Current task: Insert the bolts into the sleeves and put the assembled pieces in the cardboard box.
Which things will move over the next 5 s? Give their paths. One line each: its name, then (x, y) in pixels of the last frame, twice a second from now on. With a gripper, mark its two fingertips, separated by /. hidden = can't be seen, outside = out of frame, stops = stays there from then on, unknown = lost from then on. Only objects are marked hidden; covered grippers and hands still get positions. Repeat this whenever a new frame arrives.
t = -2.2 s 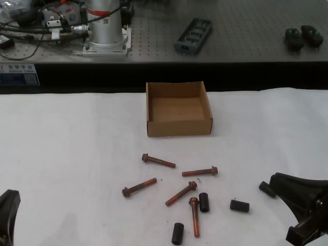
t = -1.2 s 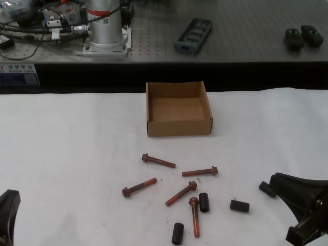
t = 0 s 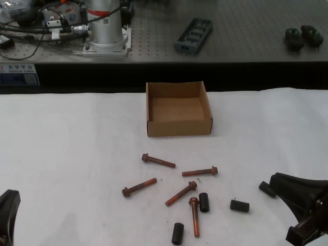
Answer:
robot's left gripper: (15, 212)/(15, 212) (15, 212)/(15, 212) (15, 212)/(15, 212) (15, 212)/(15, 212) (15, 212)/(15, 212) (15, 212)/(15, 212) (15, 212)/(15, 212) (15, 212)/(15, 212) (25, 171)/(26, 171) outside outside
robot's right gripper: (277, 182)/(278, 181) (277, 182)/(278, 181) (277, 182)/(278, 181) (277, 182)/(278, 181) (277, 182)/(278, 181) (277, 182)/(278, 181) (277, 182)/(278, 181) (277, 180)/(278, 179) (283, 124)/(284, 123) (313, 64)/(313, 62) (286, 83)/(286, 82)

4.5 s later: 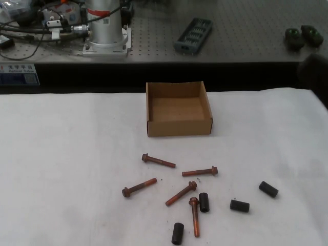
rusty flange bolt: (158, 161) (158, 161) (158, 161) (158, 161) (158, 161) (158, 161) (158, 162) (161, 157) (160, 159) (159, 164) (159, 168)
robot's left gripper: outside outside (89, 201)/(89, 202) (49, 167)/(50, 167) (20, 180)/(20, 180) (25, 181)/(26, 181) (28, 186)/(29, 186) (28, 185)/(28, 185) (27, 188)/(28, 188) stops
robot's right gripper: (313, 64)/(313, 62) (286, 83)/(286, 82) (241, 131)/(243, 130) (197, 161)/(198, 160) (164, 157)/(165, 156) (155, 153)/(159, 145) (150, 163)/(153, 155) (167, 162)/(169, 156) (160, 162)/(161, 156) (165, 168)/(166, 163) (156, 172)/(157, 166)

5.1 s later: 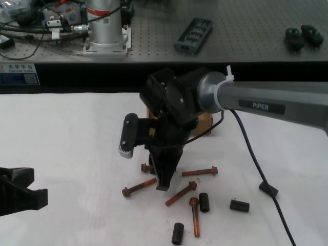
rusty flange bolt: (158, 169) (175, 155) (191, 141) (209, 133) (235, 149) (260, 165) (276, 177) (276, 177) (277, 183) stops
robot's left gripper: (28, 190)/(29, 190) (30, 191)/(31, 191) (45, 196)/(45, 196) (106, 203)/(109, 204) (181, 235)/(189, 237) (162, 235)/(179, 239) (163, 241)/(181, 245) outside outside outside outside
robot's right gripper: (153, 173)/(154, 167) (150, 172)/(150, 169) (158, 126)/(159, 124) (217, 123)/(219, 122) (265, 145)/(267, 144) (274, 157)/(277, 156) (275, 166)/(277, 165) (275, 166)/(277, 165) (275, 172)/(278, 171) stops

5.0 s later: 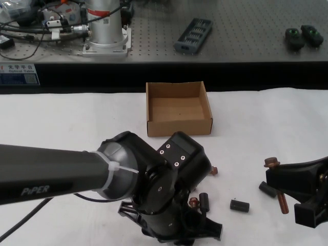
rusty flange bolt: (278, 184) (278, 185) (278, 186) (275, 185) (249, 174) (230, 158) (222, 152) (212, 150) (202, 156) (198, 160) (199, 161)
black cylindrical sleeve: (178, 234) (178, 234) (178, 234) (178, 230) (192, 215) (199, 201) (193, 197) (186, 199) (190, 197) (194, 198) (198, 199)
robot's left gripper: outside outside outside outside (184, 214)/(193, 220) (187, 232)/(195, 239) (191, 206)/(198, 212) (179, 218)/(186, 225) (181, 218)/(188, 224) (189, 213)/(196, 219) (192, 217)/(199, 224)
robot's right gripper: (276, 174)/(278, 172) (276, 175)/(278, 174) (276, 175)/(278, 174) (277, 174)/(279, 173) (242, 168)/(244, 167) (228, 152)/(229, 151) (226, 138)/(227, 137) (211, 141)/(211, 139) (199, 147)/(199, 146) (197, 150)/(196, 149) (197, 154)/(197, 152)

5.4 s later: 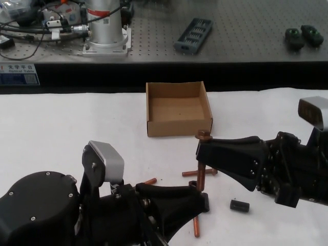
rusty flange bolt: (202, 159) (203, 160) (203, 161) (203, 161) (203, 162) (202, 166) (201, 169) (199, 173) (178, 149) (165, 117) (168, 100)
black cylindrical sleeve: (195, 194) (199, 210) (203, 215) (204, 207) (202, 200) (202, 197) (202, 193) (199, 187) (178, 149) (165, 111) (170, 96)
robot's left gripper: (191, 213)/(198, 220) (193, 222)/(199, 229) (195, 237)/(201, 244) (196, 224)/(202, 231) (195, 219)/(201, 226) (196, 216)/(202, 222) (196, 208)/(202, 213) (194, 203)/(201, 208) (169, 154)/(176, 157) (156, 125)/(163, 127) (172, 113)/(177, 115)
robot's right gripper: (201, 151)/(201, 149) (201, 153)/(201, 152) (202, 152)/(202, 150) (202, 152)/(202, 150) (202, 152)/(202, 151) (201, 153)/(201, 152) (200, 160)/(200, 158) (207, 174)/(202, 168) (213, 160)/(208, 159) (207, 210)/(211, 210) outside

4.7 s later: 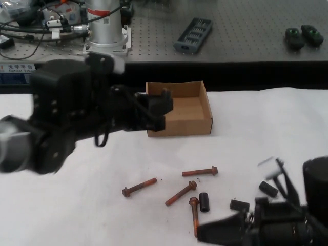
rusty flange bolt: (165, 107) (171, 95) (165, 102) hidden hidden (161, 120) stops
black cylindrical sleeve: (166, 102) (173, 91) (167, 98) hidden hidden (164, 119) stops
robot's left gripper: (164, 117)/(170, 119) (170, 105)/(175, 107) (168, 103)/(174, 105) (162, 112)/(168, 115) (158, 106)/(170, 112) (147, 78)/(159, 86) (122, 126)/(135, 136) (99, 90)/(113, 100) (78, 139)/(92, 150) (76, 175)/(89, 188) (112, 209)/(124, 225)
robot's right gripper: (202, 231)/(203, 230) outside outside outside outside (197, 198)/(197, 197) (219, 163)/(220, 163) (243, 143)/(244, 142) (241, 143)/(247, 139) (225, 153)/(232, 147) (226, 195)/(230, 192)

